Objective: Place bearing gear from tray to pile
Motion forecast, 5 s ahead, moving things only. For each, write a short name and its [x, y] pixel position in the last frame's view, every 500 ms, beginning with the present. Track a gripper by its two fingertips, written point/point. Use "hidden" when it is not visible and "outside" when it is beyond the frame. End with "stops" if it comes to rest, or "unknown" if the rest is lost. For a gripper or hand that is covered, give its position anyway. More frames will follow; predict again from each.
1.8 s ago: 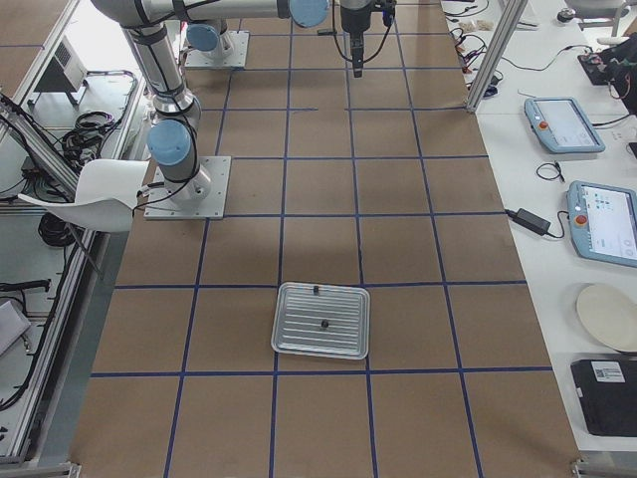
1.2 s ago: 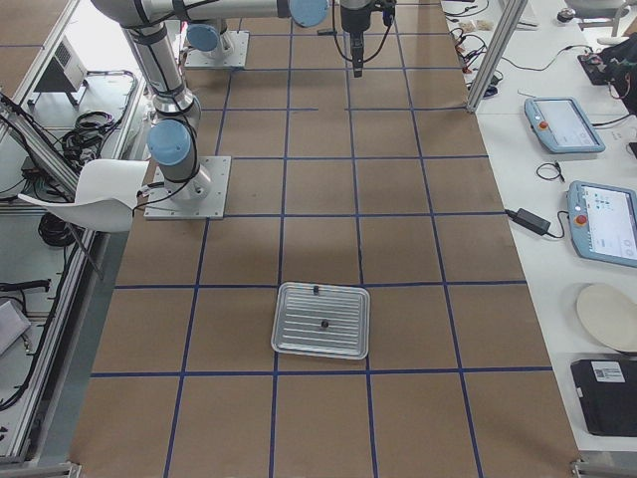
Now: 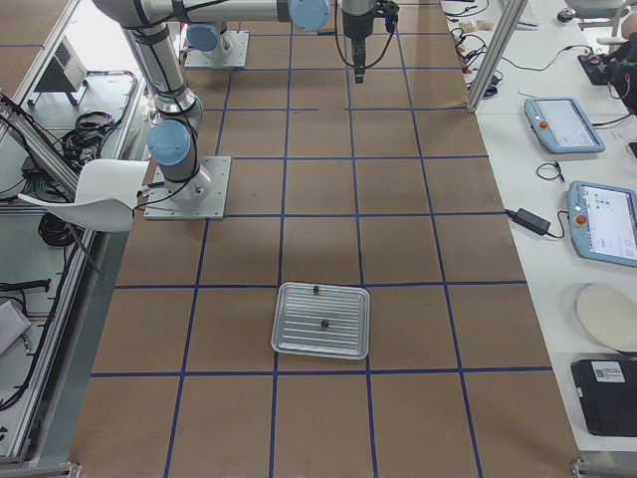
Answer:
small black bearing gear: [324, 324] [324, 324] [324, 324] [324, 324] hidden hidden hidden hidden [333, 250] [333, 165] [334, 145]
robot's right gripper: [358, 63]/[359, 83] [360, 105]/[367, 127] [327, 196]/[347, 223] [304, 287]/[331, 308] [308, 313]/[333, 333] [314, 318]/[334, 335] [320, 324]/[326, 330] [324, 321]/[329, 326] [330, 246]/[335, 253] [334, 156]/[336, 163] [340, 102]/[340, 107]

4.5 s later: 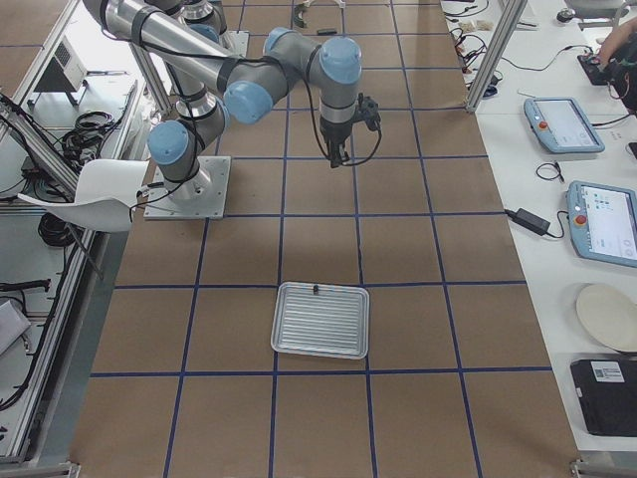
small black bearing gear: [333, 165] [334, 145] [335, 125] [336, 105] stops
robot's left gripper: outside outside outside outside outside outside [338, 38]/[337, 51] [332, 78]/[331, 92] [331, 90]/[331, 104] [333, 98]/[333, 110] [335, 100]/[336, 111]
robot's right gripper: [334, 158]/[336, 164] [340, 103]/[340, 108] [340, 90]/[339, 94] [335, 98]/[335, 103] [341, 85]/[341, 99] [349, 90]/[350, 109] [339, 133]/[349, 153] [317, 204]/[338, 225] [304, 264]/[328, 278] [302, 279]/[324, 290] [308, 284]/[324, 291]

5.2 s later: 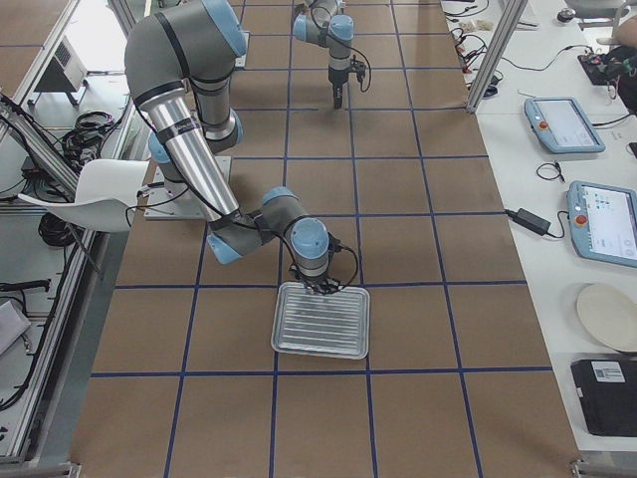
small black bearing gear: [336, 105] [337, 75] [337, 45] [337, 23] hidden hidden hidden hidden hidden hidden hidden
small black bearing gear: [316, 290] [316, 272] [316, 255] [318, 229] [327, 180] [335, 132] [341, 98] [340, 102] stops
robot's left gripper: [335, 103]/[335, 110] [337, 94]/[337, 98] [342, 44]/[342, 48] [335, 18]/[334, 22] [330, 17]/[329, 21] [334, 12]/[332, 21] [340, 15]/[338, 24] [343, 32]/[343, 42] [340, 56]/[342, 66] [331, 84]/[333, 96] [335, 91]/[338, 104]
robot's right gripper: [309, 286]/[325, 293] [311, 290]/[323, 295] [315, 282]/[319, 284] [316, 217]/[319, 220] [326, 143]/[328, 146] [336, 104]/[337, 108] [340, 97]/[341, 100] [340, 97]/[341, 105] [359, 69]/[358, 89] [368, 59]/[365, 79] [348, 72]/[345, 90]

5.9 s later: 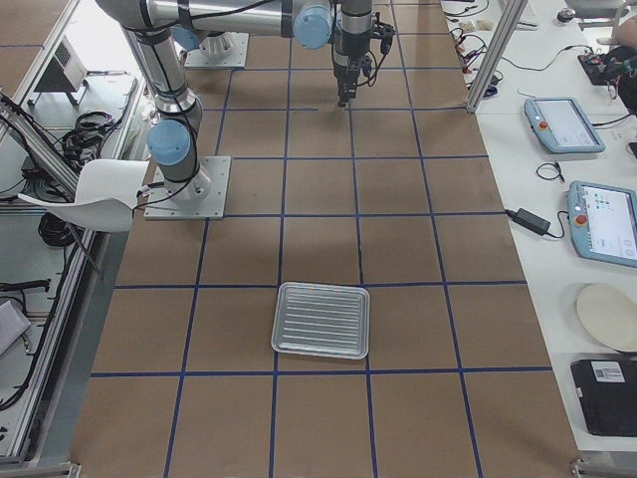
robot's left gripper: [339, 95]/[341, 106] [339, 100]/[340, 106] [343, 89]/[343, 93] [348, 37]/[347, 40] [341, 6]/[340, 9] [336, 8]/[335, 11] [331, 15]/[330, 17] [330, 16]/[329, 19] [331, 15]/[329, 20] [334, 10]/[331, 16] [345, 4]/[342, 13]

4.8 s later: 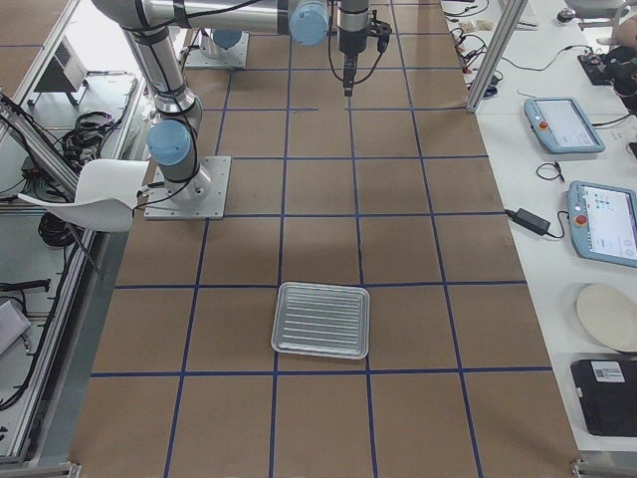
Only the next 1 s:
robot's left gripper: [341, 6]/[338, 14] outside/[347, 8] outside

